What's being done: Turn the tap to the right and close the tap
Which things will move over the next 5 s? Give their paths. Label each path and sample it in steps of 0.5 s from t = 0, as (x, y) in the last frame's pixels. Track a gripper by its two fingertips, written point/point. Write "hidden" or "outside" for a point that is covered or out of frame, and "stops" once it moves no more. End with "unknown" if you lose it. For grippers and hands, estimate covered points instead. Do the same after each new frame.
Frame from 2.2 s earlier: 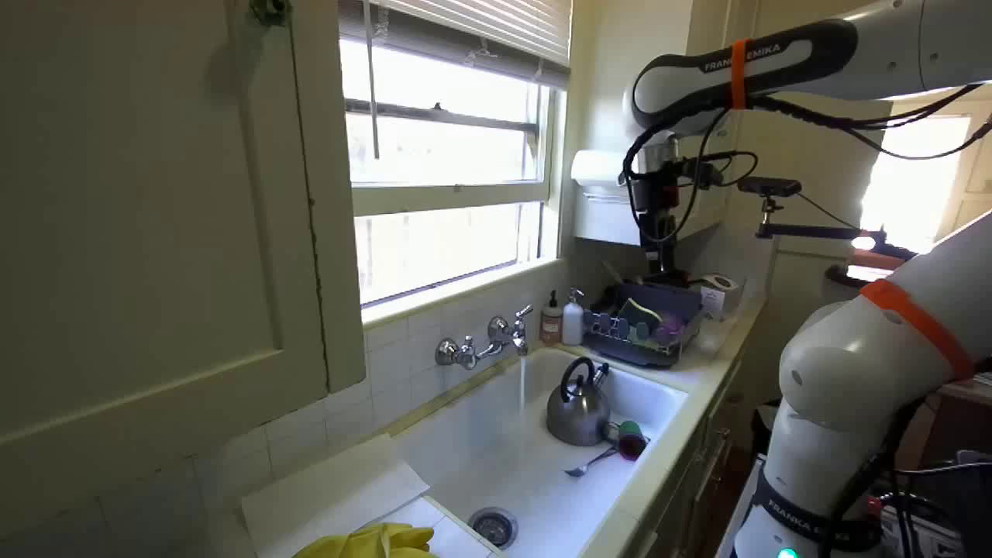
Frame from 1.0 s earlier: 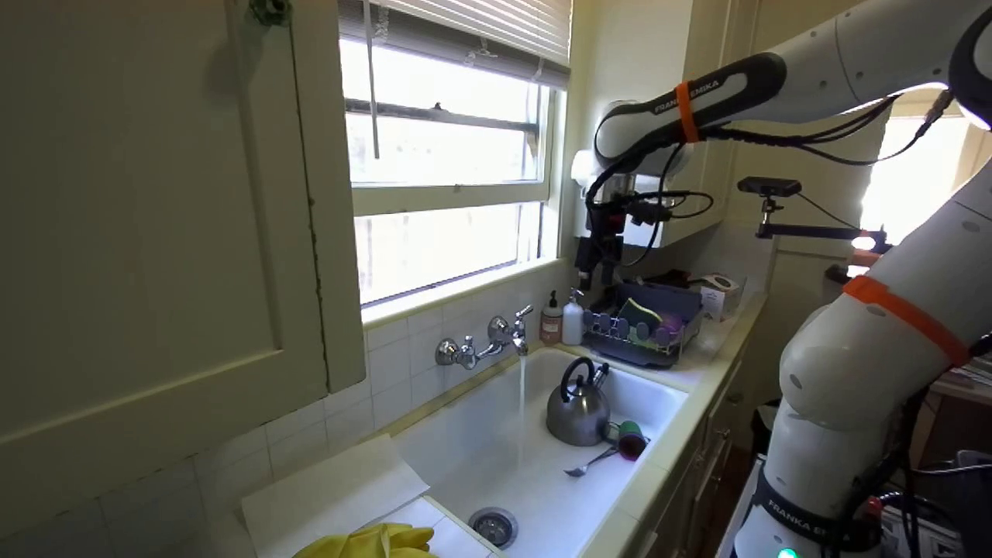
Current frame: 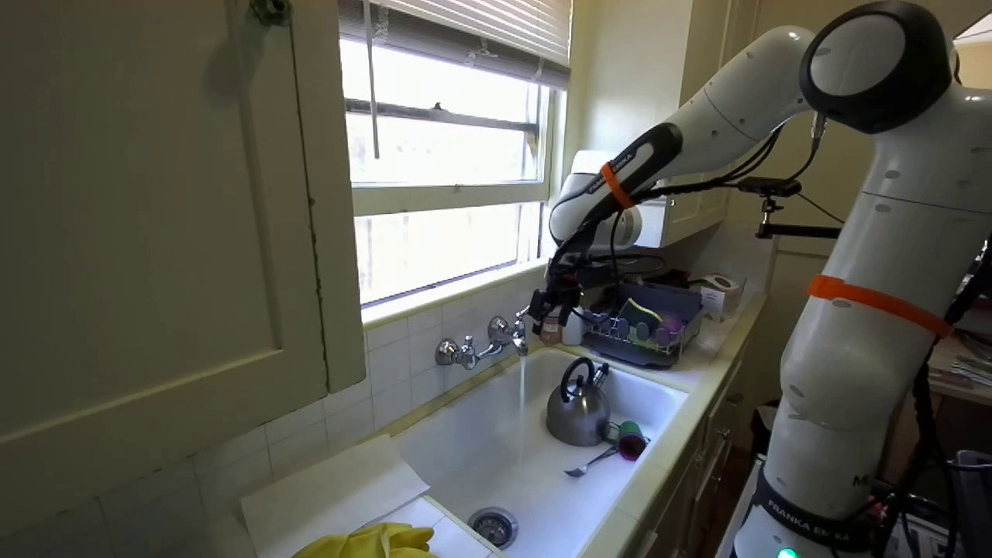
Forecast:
gripper: (561, 324)/(539, 333) (547, 335)/(524, 343) (533, 340)/(509, 348) (531, 340)/(506, 348) (535, 342)/(510, 349) (538, 343)/(513, 350) (541, 343)/(515, 350) (542, 342)/(517, 350) (546, 342)/(520, 349) stops

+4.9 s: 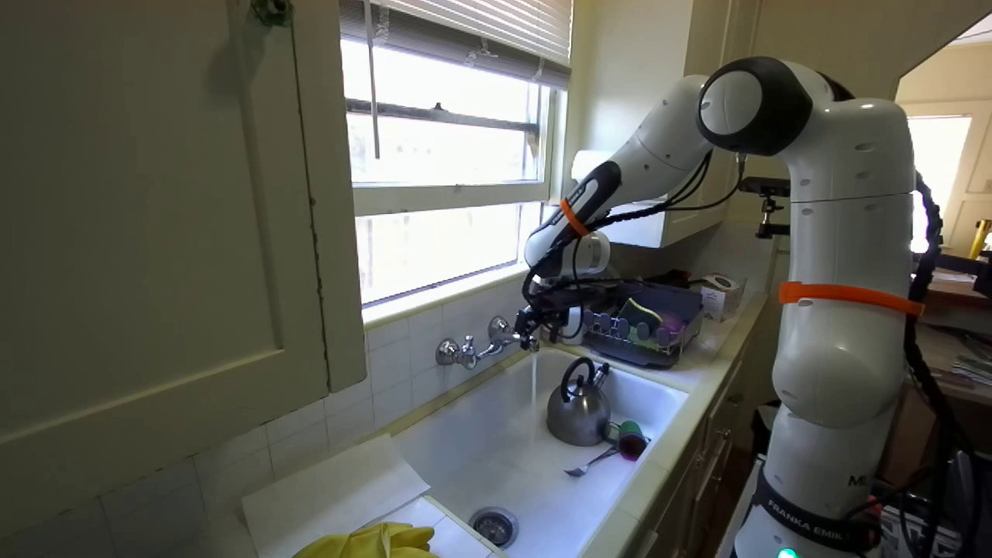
gripper: (551, 342)/(526, 349) (553, 341)/(528, 348) (556, 341)/(531, 348) (559, 342)/(533, 349) (561, 341)/(536, 348) (564, 340)/(539, 348) (575, 322)/(551, 328) (564, 311)/(537, 316) (538, 325)/(505, 328) (510, 340)/(477, 342) (493, 346)/(460, 348)

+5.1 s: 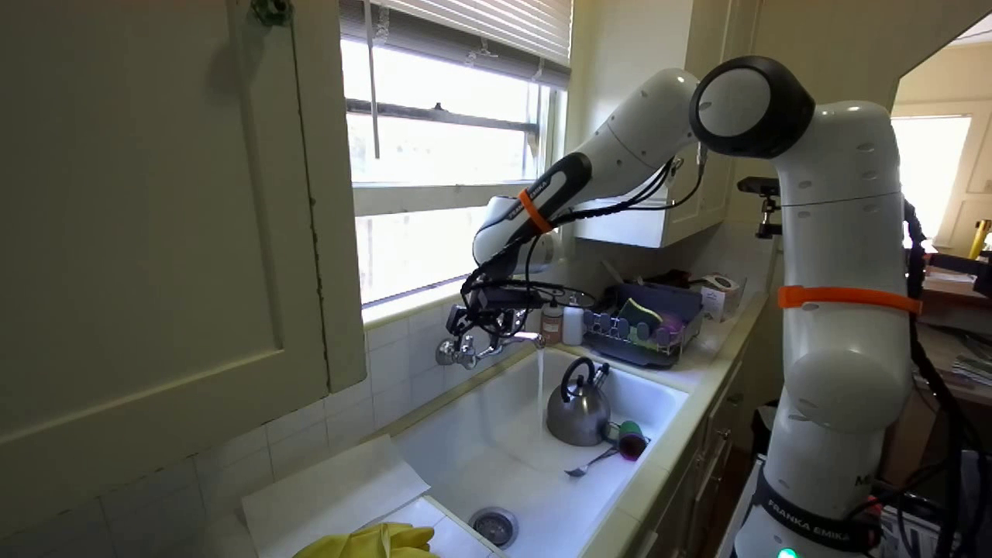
gripper: (492, 347)/(458, 349) (476, 347)/(442, 349) (470, 350)/(436, 352) (467, 353)/(434, 356) (461, 357)/(428, 362) (459, 356)/(427, 364) (457, 355)/(427, 366) (457, 354)/(427, 365) (468, 342)/(437, 351) (510, 330)/(481, 339) (554, 315)/(528, 323)

